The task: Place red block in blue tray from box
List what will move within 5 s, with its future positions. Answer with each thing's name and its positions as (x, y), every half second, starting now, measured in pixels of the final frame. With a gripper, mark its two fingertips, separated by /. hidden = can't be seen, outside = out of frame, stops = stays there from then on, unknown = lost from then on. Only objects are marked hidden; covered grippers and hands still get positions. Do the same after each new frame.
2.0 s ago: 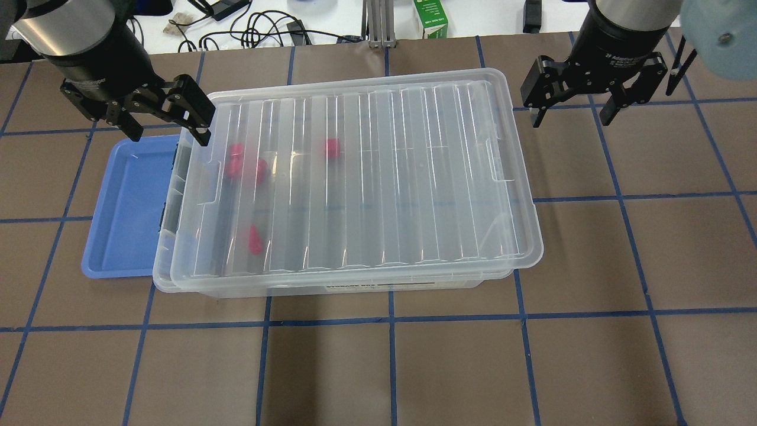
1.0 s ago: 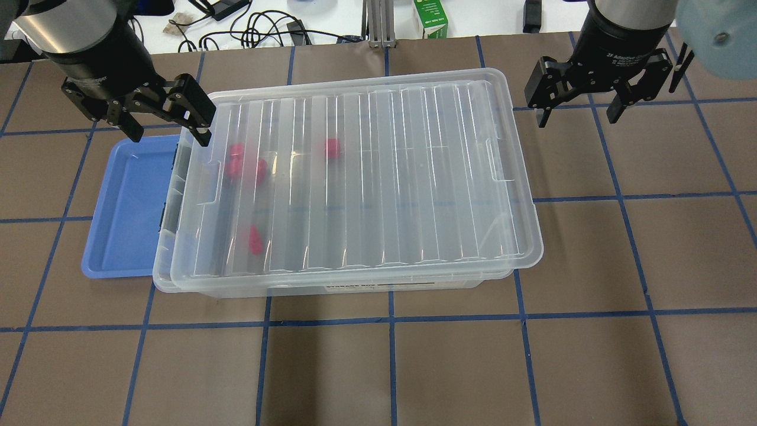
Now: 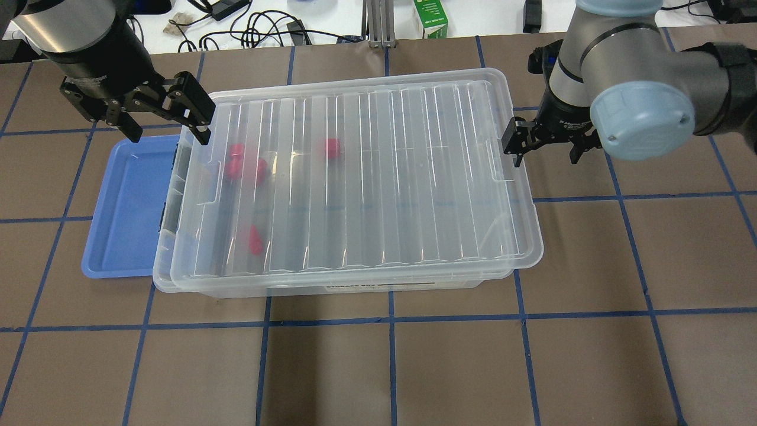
clear plastic lid: (354, 178) (379, 176) (403, 175) (426, 174) (445, 173) (457, 173) stops
robot's left gripper: (142, 138)/(205, 139) (142, 136)/(206, 135) (141, 135)/(206, 133) (143, 137)/(206, 135) (162, 149)/(222, 150) (190, 179)/(240, 187) (202, 209)/(249, 213) (213, 222)/(259, 222) (223, 227)/(267, 226) (226, 237)/(270, 230) (228, 246)/(272, 231)
robot's right gripper: (521, 160)/(574, 158) (521, 159)/(572, 157) (549, 156)/(601, 153) (595, 155)/(648, 153) (619, 155)/(675, 153) (620, 151)/(677, 149) (575, 121)/(637, 121) (562, 105)/(628, 107) stops

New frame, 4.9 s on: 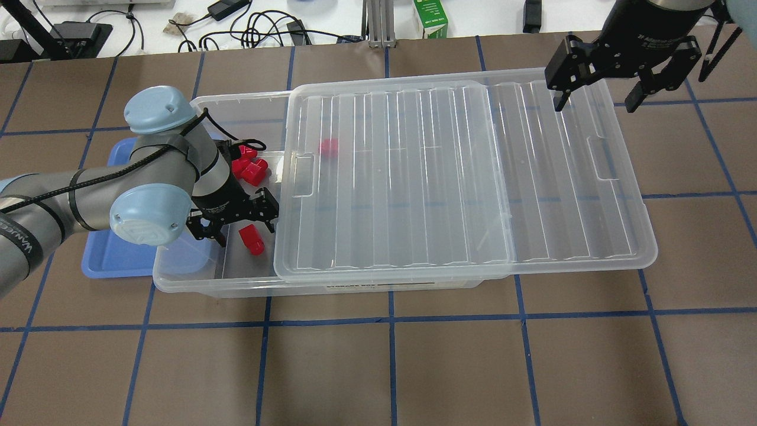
clear plastic lid: (457, 173) (457, 173) (457, 173) (457, 173) (457, 173) (457, 173) (457, 173) (457, 173) (449, 173) (422, 174) (396, 176)
red block: (252, 239) (252, 239) (252, 239) (252, 239) (252, 240) (246, 224) (222, 186) (164, 178) (117, 184) (127, 195) (136, 206)
robot's left gripper: (227, 243)/(271, 230) (230, 252)/(273, 235) (230, 253)/(272, 235) (233, 254)/(272, 234) (238, 255)/(272, 238) (246, 237)/(260, 230) (221, 196)/(239, 189) (163, 180)/(182, 178) (103, 195)/(119, 195) (118, 212)/(132, 212) (121, 214)/(136, 214)
robot's right gripper: (562, 105)/(628, 107) (561, 106)/(627, 108) (562, 107)/(628, 109) (561, 107)/(628, 109) (561, 108)/(627, 109) (561, 107)/(627, 109) (569, 106)/(635, 107) (669, 121)/(735, 114) (673, 155)/(729, 148) (634, 162)/(684, 162) (586, 159)/(635, 163)

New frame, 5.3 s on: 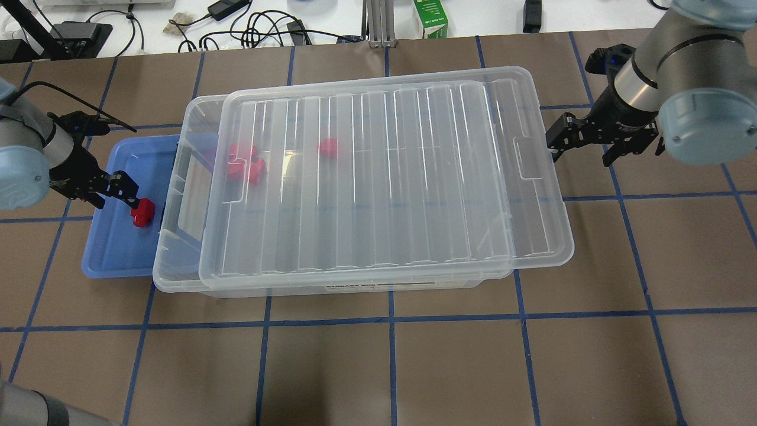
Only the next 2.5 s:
clear plastic lid: (381, 176) (355, 177) (343, 179) stops
robot's left gripper: (107, 207)/(135, 206) (77, 174)/(123, 172) (117, 147)/(172, 144) (182, 145)/(242, 147) (145, 140)/(207, 135) (157, 138)/(219, 133)
robot's right gripper: (557, 157)/(606, 161) (522, 157)/(571, 159) (539, 122)/(593, 121) (546, 98)/(609, 95) (541, 103)/(605, 99) (540, 103)/(604, 99)

